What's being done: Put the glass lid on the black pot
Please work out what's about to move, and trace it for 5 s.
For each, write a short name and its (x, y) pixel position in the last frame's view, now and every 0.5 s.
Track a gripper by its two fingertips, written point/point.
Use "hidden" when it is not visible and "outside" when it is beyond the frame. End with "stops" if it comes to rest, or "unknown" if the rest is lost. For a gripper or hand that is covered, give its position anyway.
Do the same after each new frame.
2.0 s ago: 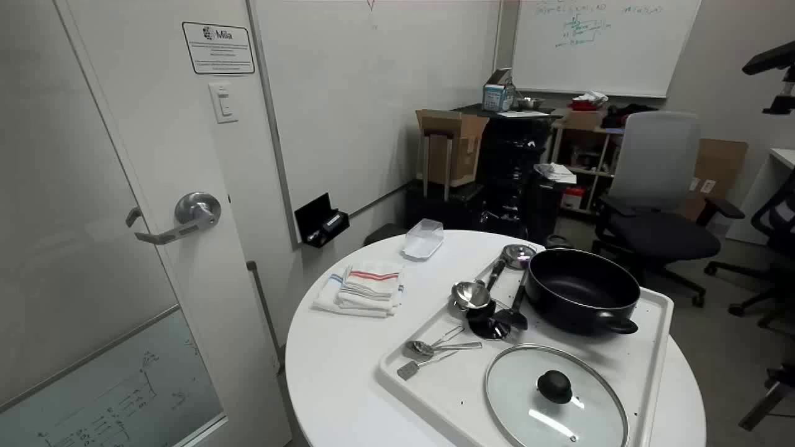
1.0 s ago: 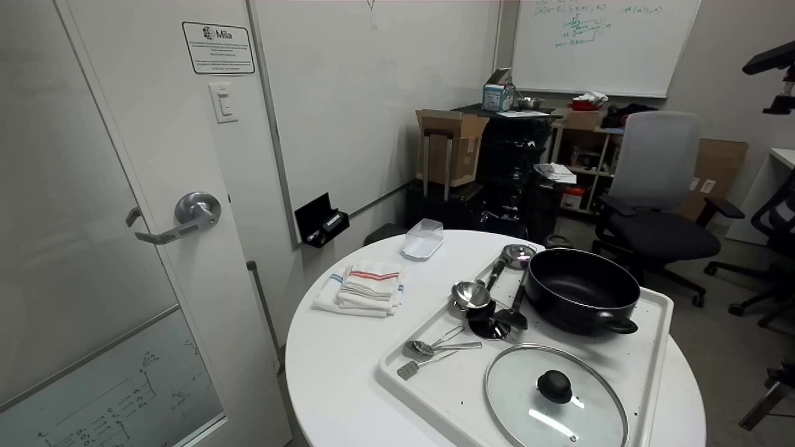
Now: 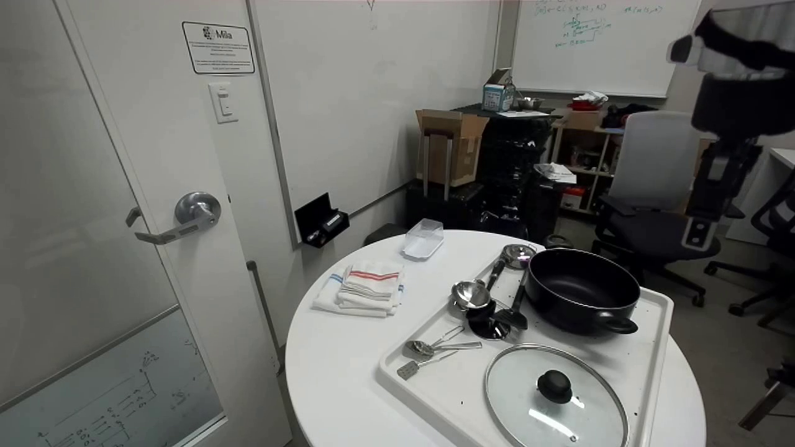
glass lid with black knob: (555, 401) (555, 401) (555, 401) (555, 401) (555, 401) (555, 401) (555, 401) (557, 401) (562, 400) (565, 384) (566, 357)
gripper: (712, 214)/(693, 246) (678, 258)/(658, 294) (638, 293)/(617, 326) (600, 327)/(579, 361) (566, 343)/(547, 376) (552, 363)/(535, 397) (559, 367)/(542, 402) (564, 378)/(553, 402) (568, 380)/(559, 399) (575, 372)/(566, 392) (577, 349)/(568, 369)

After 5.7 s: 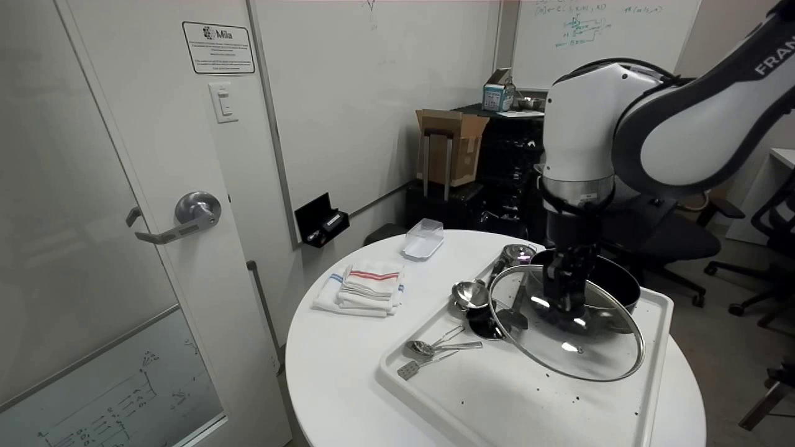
glass lid with black knob: (566, 322) (570, 280) (579, 262) (584, 265) (581, 269) (578, 272) stops
gripper: (576, 299)/(563, 313) (580, 261)/(563, 269) (590, 246)/(570, 250) (595, 251)/(573, 253) (591, 255)/(570, 256) (585, 258)/(564, 258) (584, 263)/(563, 264) stops

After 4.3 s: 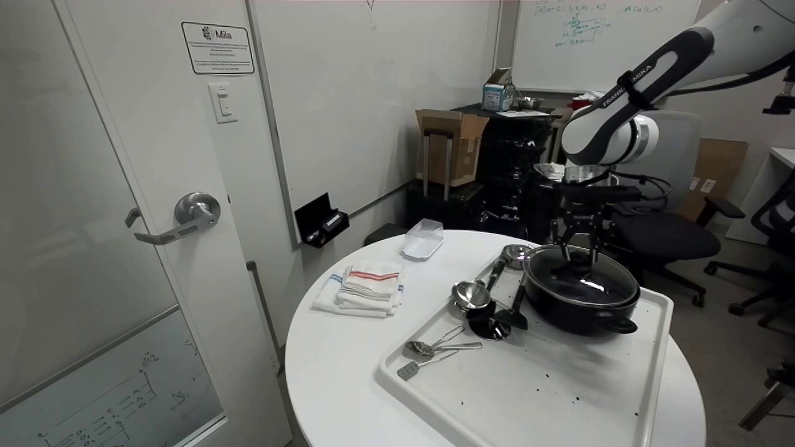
glass lid with black knob: (581, 276) (581, 276) (582, 276) (583, 276) (585, 277) (592, 280) (593, 281) stops
gripper: (589, 264)/(568, 263) (590, 265)/(568, 263) (591, 264)/(569, 263) (593, 264)/(570, 262) (595, 266)/(573, 264) (602, 269)/(579, 267) (603, 269)/(580, 268) (603, 269)/(580, 267) (603, 270)/(580, 268) (607, 272)/(584, 270) (613, 273)/(590, 271)

